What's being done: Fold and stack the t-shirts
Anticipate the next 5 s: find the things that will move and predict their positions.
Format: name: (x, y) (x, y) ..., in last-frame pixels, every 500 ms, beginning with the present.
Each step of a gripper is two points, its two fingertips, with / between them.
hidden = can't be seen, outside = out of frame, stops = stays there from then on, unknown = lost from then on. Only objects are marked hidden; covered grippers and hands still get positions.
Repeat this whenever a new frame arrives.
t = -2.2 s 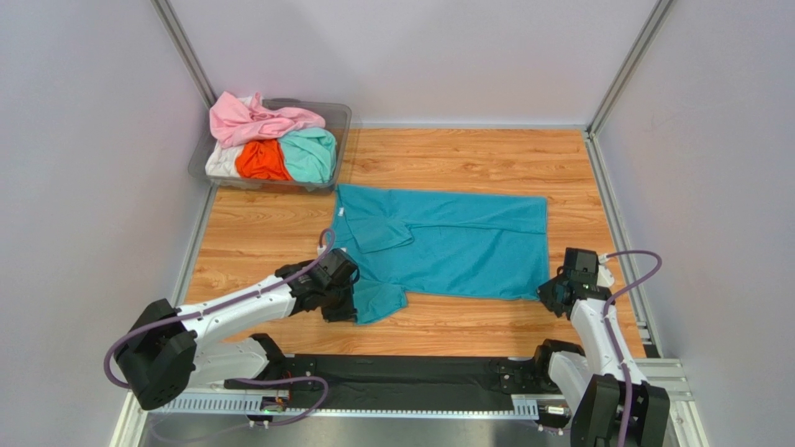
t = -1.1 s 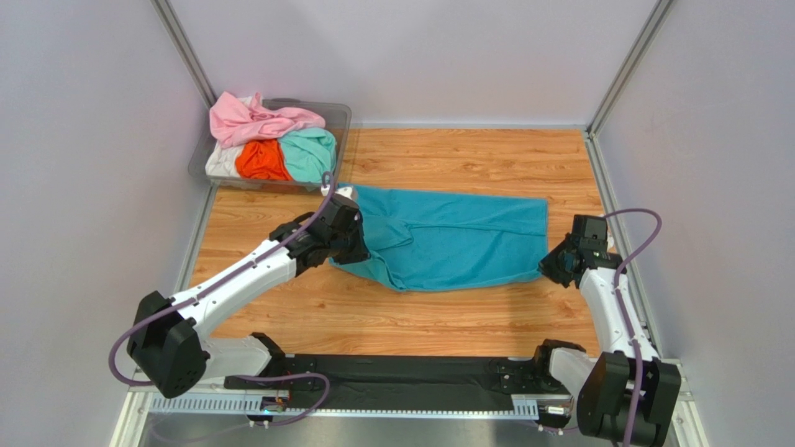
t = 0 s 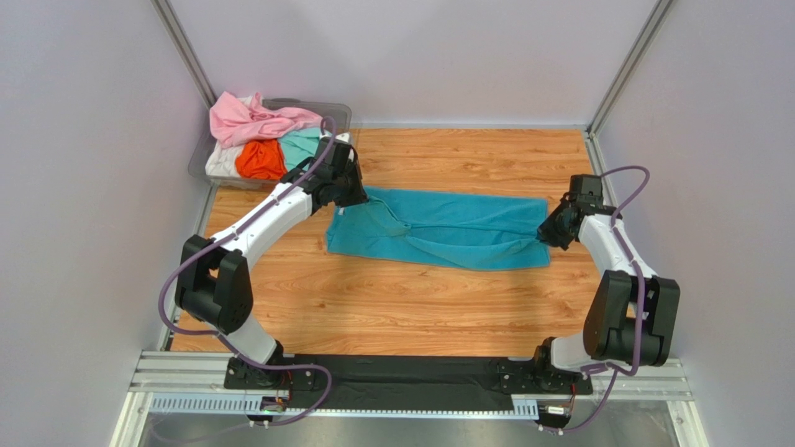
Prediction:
teal t-shirt: (437, 228) (437, 226) (439, 223) (439, 223) (439, 223) (434, 231) (422, 262) (433, 271) (441, 257) stops
robot's left gripper: (367, 199)/(367, 199) (367, 192)/(367, 192) (347, 188)/(376, 181) (360, 217)/(389, 211) (368, 222)/(397, 215) (380, 209)/(408, 203) (397, 205)/(423, 198) (422, 198)/(446, 187) (441, 183)/(462, 170) (388, 181)/(414, 179) (320, 263)/(352, 260)
robot's right gripper: (539, 238)/(539, 238) (539, 227)/(539, 227) (532, 212)/(556, 231) (512, 217)/(541, 235) (495, 207)/(524, 220) (483, 229)/(511, 243) (410, 336)/(439, 332) (427, 316)/(460, 311) (442, 290)/(476, 291) (440, 260)/(476, 263) (428, 256)/(462, 257)

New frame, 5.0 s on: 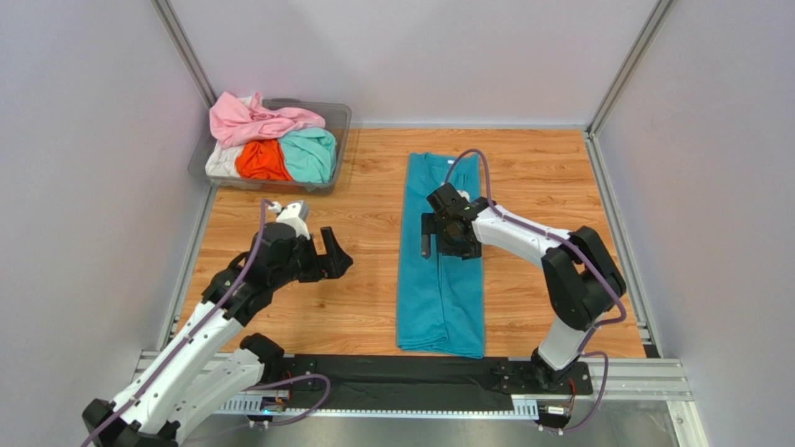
teal t-shirt: (441, 257) (442, 246) (439, 228) (439, 227) (439, 227) (439, 227) (439, 227) (437, 231) (432, 237) (429, 231) (429, 214)
robot's left gripper: (320, 263)/(352, 260) (305, 257)/(339, 251) (327, 262)/(359, 258) (376, 291)/(403, 296) (400, 316)/(421, 322) (405, 313)/(407, 313) (404, 315)/(404, 315) (401, 319)/(401, 319) (395, 331)/(395, 331) (394, 301)/(394, 301) (392, 258)/(392, 258)
robot's right gripper: (428, 256)/(462, 257) (430, 236)/(462, 239) (424, 220)/(456, 225) (456, 240)/(490, 247) (478, 279)/(511, 290) (473, 293)/(505, 305) (467, 308)/(490, 317) (476, 316)/(476, 316) (473, 332)/(473, 332) (467, 295)/(467, 295) (467, 248)/(467, 248)

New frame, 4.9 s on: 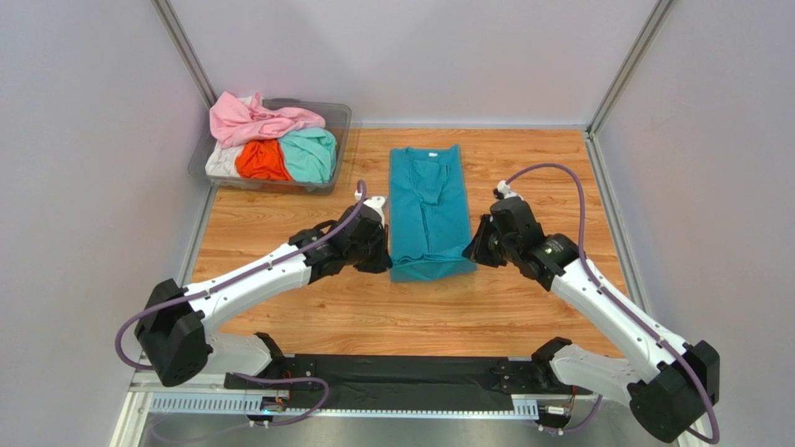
teal t-shirt: (429, 215) (430, 210) (430, 207) (430, 206) (430, 206) (430, 206) (430, 206) (427, 200) stops
robot's left gripper: (391, 264)/(391, 264) (391, 231)/(391, 231) (396, 212)/(396, 212) (398, 211)/(398, 211) (378, 208)/(407, 206) (342, 230)/(373, 228) (329, 239)/(361, 236) (332, 239)/(363, 236) (349, 240)/(379, 237) (360, 243)/(388, 242) (348, 249)/(378, 248)
robot's right gripper: (466, 253)/(466, 253) (469, 225)/(469, 225) (465, 213)/(465, 213) (463, 210)/(464, 211) (447, 195)/(474, 207) (425, 223)/(453, 227) (387, 217)/(413, 217) (381, 191)/(408, 191) (432, 197)/(463, 199) (441, 221)/(473, 223) (422, 212)/(448, 210)

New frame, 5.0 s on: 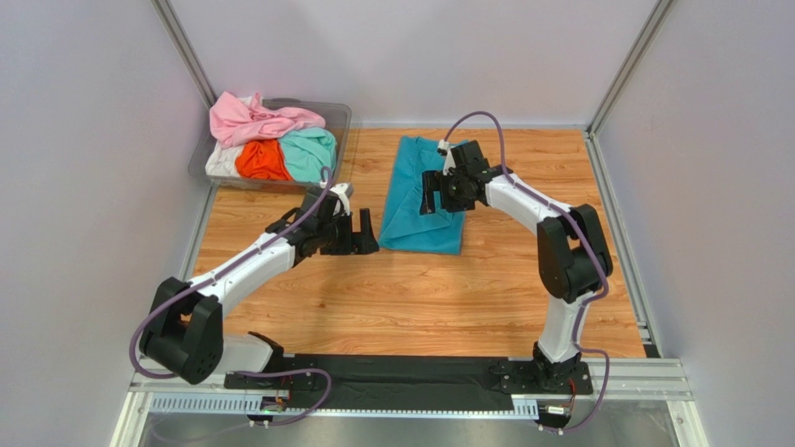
robot's left gripper: (348, 249)/(378, 248) (332, 261)/(363, 259) (329, 262)/(361, 260) (328, 262)/(360, 259) (328, 262)/(359, 259) (329, 263)/(361, 261) (339, 253)/(370, 251) (367, 239)/(392, 236) (377, 239)/(389, 237) (389, 235)/(389, 235) (390, 236)/(390, 236)
robot's right gripper: (422, 212)/(448, 210) (423, 221)/(445, 216) (429, 218)/(429, 218) (420, 200)/(420, 200) (410, 189)/(410, 189) (401, 187)/(418, 185) (405, 158)/(435, 154) (446, 241)/(476, 247) (449, 250)/(465, 255) (452, 248)/(460, 250) (456, 246)/(466, 248)

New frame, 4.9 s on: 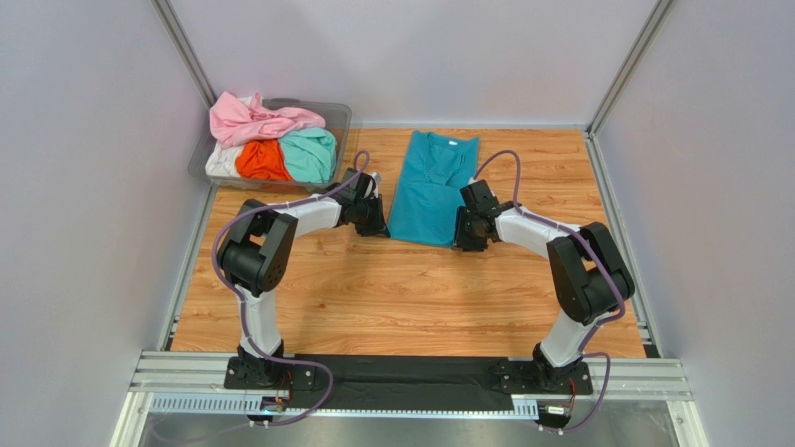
teal t-shirt: (434, 191) (434, 191) (424, 221) (413, 261) (411, 273) (415, 264) (422, 254) (429, 244) (434, 241) stops
robot's left gripper: (389, 236)/(389, 236) (390, 236)/(390, 236) (374, 259)/(374, 259) (353, 270)/(353, 270) (351, 269)/(351, 269) (363, 241)/(363, 241) (380, 212)/(380, 212) (399, 198)/(399, 198) (405, 204)/(405, 204) (395, 197)/(423, 196) (408, 214)/(435, 214)
robot's right gripper: (455, 246)/(465, 248) (462, 246)/(465, 246) (454, 269)/(454, 269) (441, 310)/(441, 310) (444, 307)/(444, 307) (457, 275)/(457, 275) (468, 253)/(468, 253) (478, 235)/(478, 235) (480, 228)/(480, 228) (464, 199)/(494, 210) (454, 202)/(481, 212)

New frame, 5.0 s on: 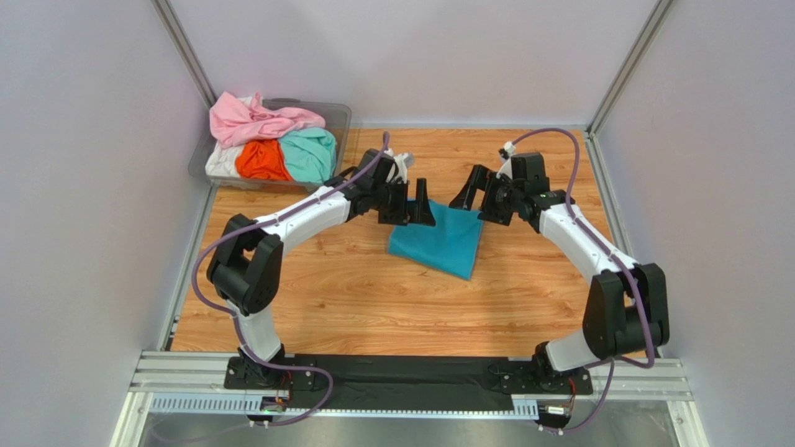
teal t-shirt: (436, 237) (432, 238) (432, 237) (432, 237) (432, 237) (434, 236) (453, 215) (508, 176) (541, 165) stops
robot's left gripper: (408, 223)/(434, 223) (400, 252)/(426, 251) (397, 243)/(424, 243) (339, 221)/(372, 220) (302, 261)/(337, 255) (301, 266)/(335, 258) (298, 267)/(332, 259) (288, 263)/(322, 254) (283, 251)/(318, 241) (280, 240)/(316, 229) (279, 243)/(316, 232)
robot's right gripper: (452, 204)/(478, 215) (445, 210)/(471, 222) (446, 203)/(473, 213) (469, 212)/(499, 218) (463, 242)/(492, 251) (464, 236)/(473, 239) (484, 203)/(484, 203) (543, 168)/(543, 168) (575, 161)/(576, 161) (568, 151)/(600, 156) (562, 155)/(596, 172)

